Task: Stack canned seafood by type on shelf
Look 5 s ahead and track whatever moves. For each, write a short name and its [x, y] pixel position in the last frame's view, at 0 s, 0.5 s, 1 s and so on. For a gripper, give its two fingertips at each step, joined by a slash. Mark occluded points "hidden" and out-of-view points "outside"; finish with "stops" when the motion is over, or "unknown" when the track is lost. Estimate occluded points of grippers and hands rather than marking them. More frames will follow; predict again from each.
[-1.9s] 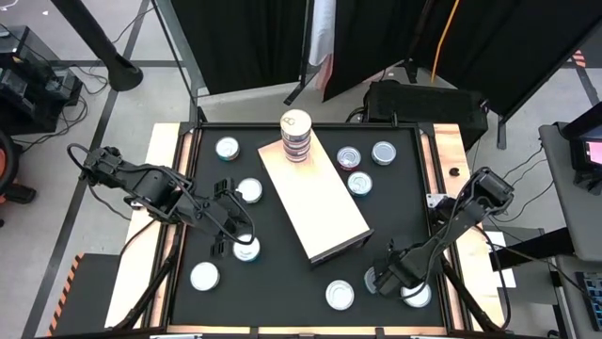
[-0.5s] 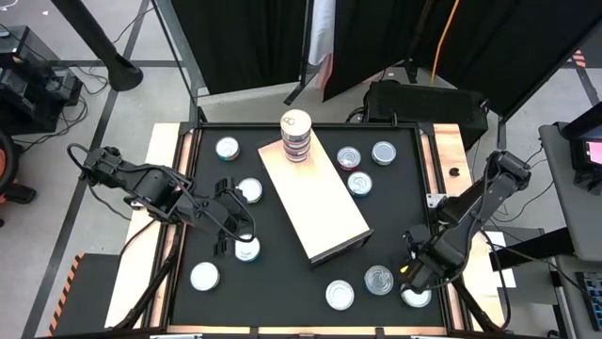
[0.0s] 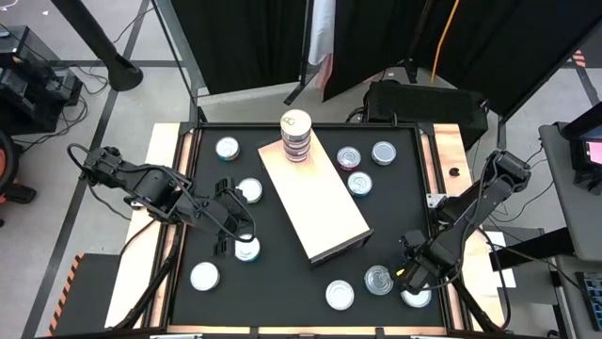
orange-labeled can: hidden hidden [402, 125] [354, 151] [308, 173] [299, 176] [302, 175] stops
left gripper: [227, 238]/[232, 204] [232, 234]/[233, 200] [250, 214]/[242, 181] [257, 206]/[247, 174] [254, 209]/[247, 176] [250, 211]/[245, 177] [248, 212]/[243, 178] [245, 213]/[241, 179] [245, 212]/[239, 178] [249, 201]/[237, 169] [254, 190]/[241, 159]
right gripper: [398, 269]/[404, 242] [414, 237]/[420, 225] [408, 164]/[412, 164] [360, 157]/[362, 163] [314, 175]/[317, 180] [305, 175]/[310, 177] [308, 173]/[312, 171] [310, 171]/[314, 164] [330, 165]/[333, 148] [349, 165]/[351, 148] [352, 167]/[351, 151]

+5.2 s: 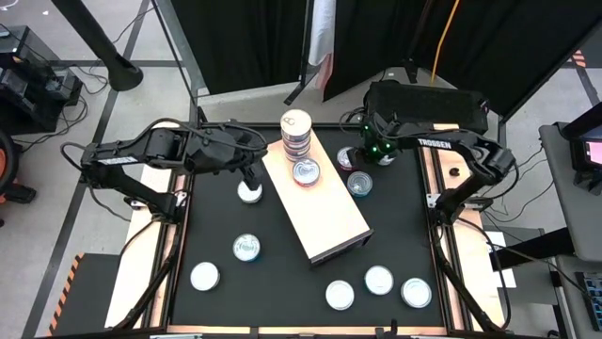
pink-labeled can: [348, 158] [348, 158] [351, 160] [363, 165] [360, 160] [362, 162] [368, 167] [366, 167] [367, 168] [375, 172] [374, 173]
right gripper: [353, 167]/[351, 151] [353, 167]/[351, 154] [353, 166]/[351, 153] [362, 171]/[361, 158] [366, 166]/[361, 152] [364, 171]/[360, 156] [373, 178]/[372, 159] [371, 174]/[368, 163] [370, 176]/[367, 164] [381, 184]/[384, 168] [379, 181]/[377, 169]

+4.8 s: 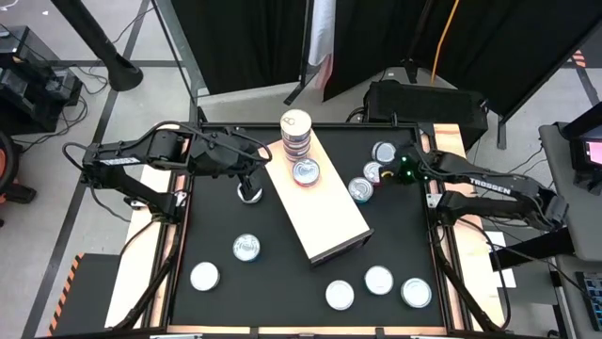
pink-labeled can: [374, 173] [374, 172] [389, 185] [386, 179] [387, 179] [388, 182] [379, 190] [368, 196] [368, 196] [368, 196] [378, 200]
blue-labeled can: [360, 189] [360, 189] [360, 189] [360, 189] [360, 189] [360, 189] [354, 187] [347, 185] stops
right gripper: [383, 182]/[381, 169] [373, 180]/[372, 169] [387, 195]/[388, 176] [385, 192]/[391, 177] [380, 187]/[384, 176] [383, 191]/[384, 179] [381, 195]/[381, 185] [376, 198]/[377, 188] [371, 198]/[373, 188] [365, 200]/[369, 189] [372, 207]/[374, 194]

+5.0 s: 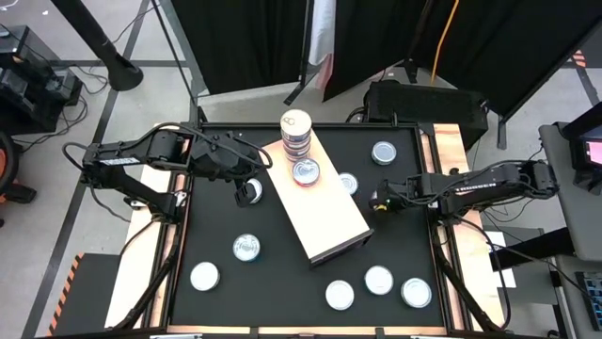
pink-labeled can: [378, 200] [381, 203] [380, 203] [378, 204] [376, 204] [376, 204] hidden hidden [339, 144] [325, 130] [320, 124]
left gripper: [248, 198]/[245, 166] [248, 198]/[245, 166] [248, 198]/[245, 166] [249, 196]/[245, 164] [249, 195]/[245, 163] [249, 196]/[245, 164] [248, 196]/[245, 164] [270, 180]/[265, 150] [290, 159]/[284, 137] [296, 135]/[292, 132] [303, 124]/[299, 131]
right gripper: [372, 207]/[374, 194] [371, 221]/[376, 206] [374, 221]/[378, 206] [372, 216]/[382, 208] [370, 210]/[387, 209] [368, 211]/[387, 209] [371, 209]/[387, 208] [359, 172]/[368, 176] [345, 138]/[349, 147] [332, 124]/[336, 134] [327, 119]/[331, 129]

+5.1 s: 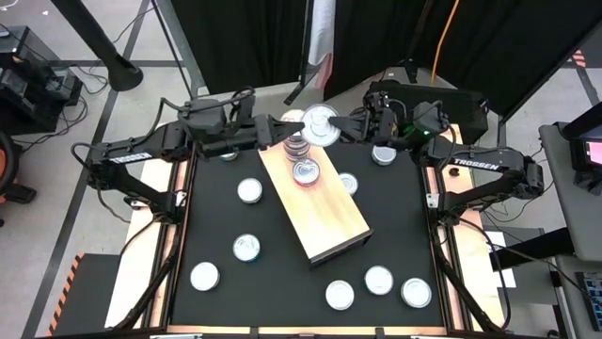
orange-labeled can: [306, 173] [306, 173] [306, 173] [306, 173] [306, 173] [306, 173] [306, 173] [306, 173] [306, 173] [297, 191] [297, 191]
pink-labeled can: [321, 125] [322, 125] [319, 123] [318, 127] [295, 141] [294, 164] [298, 172] [307, 170] [306, 169] [297, 186] [297, 186]
left gripper: [305, 125]/[300, 132] [293, 113]/[290, 124] [309, 119]/[304, 129] [309, 125]/[305, 132] [287, 137]/[285, 143] [287, 161]/[285, 168] [293, 170]/[291, 177] [304, 169]/[300, 176] [304, 168]/[303, 178] [267, 168]/[262, 177] [280, 196]/[274, 189]
right gripper: [328, 120]/[332, 130] [329, 120]/[333, 130] [326, 118]/[330, 128] [325, 121]/[331, 133] [335, 121]/[343, 134] [348, 116]/[356, 129] [353, 116]/[361, 129] [352, 119]/[359, 131] [351, 121]/[358, 133] [352, 126]/[366, 138] [351, 126]/[365, 138]

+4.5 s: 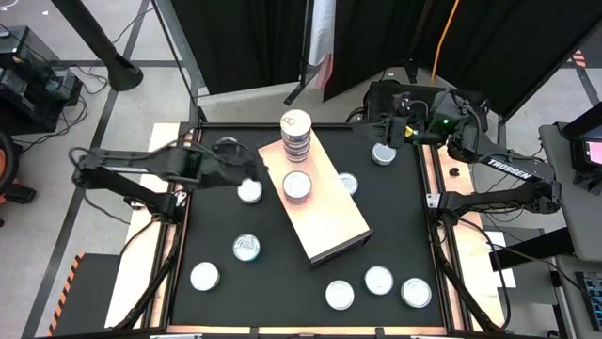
orange-labeled can: [297, 191] [297, 191] [297, 191] [303, 180] [306, 175] stops
pink-labeled can: [297, 186] [297, 186] [297, 186] [303, 174] [306, 169] stops
left gripper: [267, 168]/[262, 177] [280, 196]/[274, 189] [293, 224]/[286, 202] [298, 213]/[291, 185] [280, 215]/[273, 186] [260, 216]/[255, 188] [238, 170]/[233, 146] [238, 169]/[233, 141] [239, 180]/[234, 151] [240, 194]/[235, 165] [242, 209]/[236, 180]
right gripper: [352, 126]/[366, 138] [351, 126]/[365, 138] [350, 125]/[364, 137] [362, 135]/[373, 133] [360, 159]/[367, 148] [357, 169]/[360, 155] [371, 172]/[372, 153] [380, 176]/[380, 158] [380, 174]/[382, 156] [370, 176]/[371, 159] [357, 180]/[357, 164]

